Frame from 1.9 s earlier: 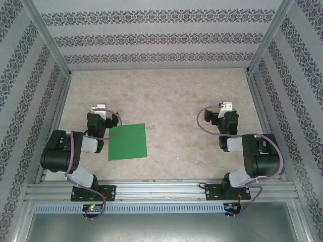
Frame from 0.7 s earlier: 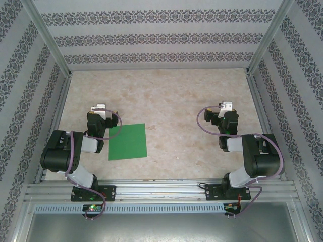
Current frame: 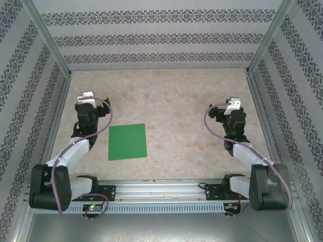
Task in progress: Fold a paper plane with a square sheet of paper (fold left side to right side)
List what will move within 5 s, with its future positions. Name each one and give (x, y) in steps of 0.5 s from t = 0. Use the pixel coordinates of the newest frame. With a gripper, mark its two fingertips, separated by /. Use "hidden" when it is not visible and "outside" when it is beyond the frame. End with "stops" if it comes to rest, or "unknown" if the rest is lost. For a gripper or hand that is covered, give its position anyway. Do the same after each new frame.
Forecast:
green square paper sheet: (128, 142) (128, 142) (139, 137) (154, 132) (166, 128) (169, 127) (170, 127) (170, 127) (170, 126) (169, 127) (168, 123)
robot's left gripper: (85, 102)/(104, 99) (105, 121)/(119, 115) (127, 148)/(135, 144) (146, 140)/(153, 137) (167, 133)/(173, 130) (168, 132)/(175, 128) (159, 133)/(164, 131) (160, 134)/(164, 132) (161, 134)/(165, 132) (161, 134)/(167, 131) (141, 116)/(149, 111)
robot's right gripper: (214, 104)/(232, 106) (208, 114)/(223, 119) (199, 121)/(213, 125) (199, 120)/(214, 124) (200, 120)/(215, 125) (190, 116)/(206, 119) (175, 117)/(191, 116) (172, 119)/(187, 118) (168, 123)/(182, 122) (169, 124)/(177, 123) (171, 120)/(176, 120)

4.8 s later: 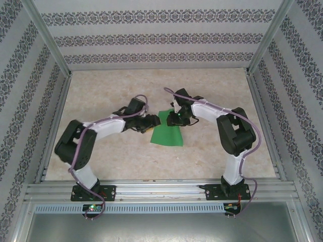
green square paper sheet: (168, 129) (169, 114) (171, 100) (158, 99) (158, 109) (158, 129) (156, 130) (156, 130) (160, 130) (163, 130) (163, 129)
robot's left gripper: (152, 128)/(160, 125) (136, 105)/(145, 103) (143, 91)/(148, 94) (151, 94)/(152, 95) (152, 98)/(152, 98) (149, 125)/(149, 125) (147, 126)/(147, 126) (146, 127)/(149, 126) (151, 125)/(156, 121) (157, 127)/(162, 123) (158, 126)/(160, 124)
robot's right gripper: (170, 125)/(175, 125) (173, 106)/(176, 106) (170, 97)/(171, 96) (162, 95)/(162, 94) (170, 94)/(176, 93) (176, 111)/(182, 113) (172, 128)/(172, 128) stops

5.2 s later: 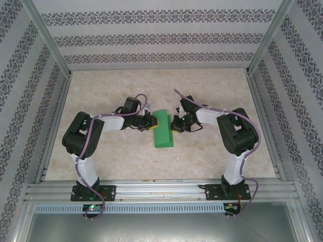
robot's right gripper: (172, 130)/(172, 130) (173, 125)/(175, 126) (167, 121)/(172, 124) (166, 124)/(166, 125) (168, 124)/(168, 124) (170, 126)/(170, 126) (171, 127)/(171, 127) (176, 123)/(181, 124) (182, 122)/(187, 124) stops

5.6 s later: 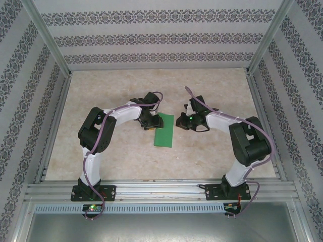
robot's left gripper: (154, 130)/(161, 129) (154, 130)/(161, 129) (153, 129)/(161, 128) (155, 123)/(159, 123) (162, 128)/(163, 128) (159, 132)/(160, 132) (153, 133)/(154, 132) (152, 130)/(153, 130) (159, 131)/(160, 131) stops
robot's right gripper: (176, 125)/(176, 126) (170, 130)/(170, 130) (170, 131)/(170, 131) (171, 131)/(171, 131) (171, 131)/(171, 131) (171, 131)/(171, 131) (171, 131)/(171, 131) (171, 131)/(171, 131) (171, 131)/(171, 131) (171, 131)/(171, 131) (165, 125)/(165, 125)

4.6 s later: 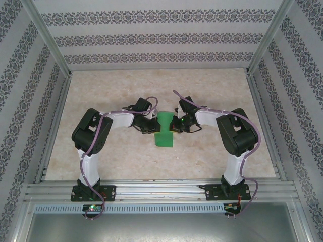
robot's left gripper: (159, 132)/(160, 132) (159, 132)/(160, 132) (159, 132)/(160, 132) (159, 134)/(160, 134) (156, 140)/(157, 140) (155, 147)/(156, 147) (153, 153)/(154, 153) (149, 149)/(150, 148) (158, 139)/(159, 139) (159, 141)/(160, 141) (161, 142)/(161, 142)
robot's right gripper: (170, 130)/(170, 130) (163, 125)/(163, 125) (162, 124)/(162, 124) (162, 126)/(162, 126) (161, 128)/(161, 128) (161, 129)/(161, 129) (161, 129)/(161, 129) (161, 128)/(161, 128) (161, 128)/(161, 128) (162, 126)/(162, 126) (170, 125)/(170, 125)

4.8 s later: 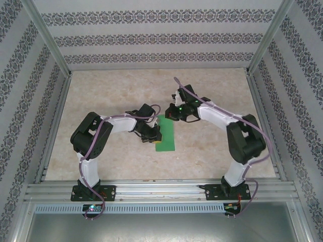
robot's left gripper: (161, 142)/(161, 142) (161, 142)/(161, 142) (162, 141)/(162, 141) (162, 134)/(163, 134) (161, 134)/(162, 134) (158, 131)/(158, 130) (155, 122)/(156, 122) (153, 117)/(154, 117) (150, 112)/(150, 112) (159, 118)/(159, 118) (159, 117)/(160, 117)
robot's right gripper: (166, 117)/(166, 117) (168, 143)/(168, 143) (168, 146)/(168, 146) (168, 146)/(168, 146) (169, 146)/(169, 146) (168, 145)/(168, 145) stops

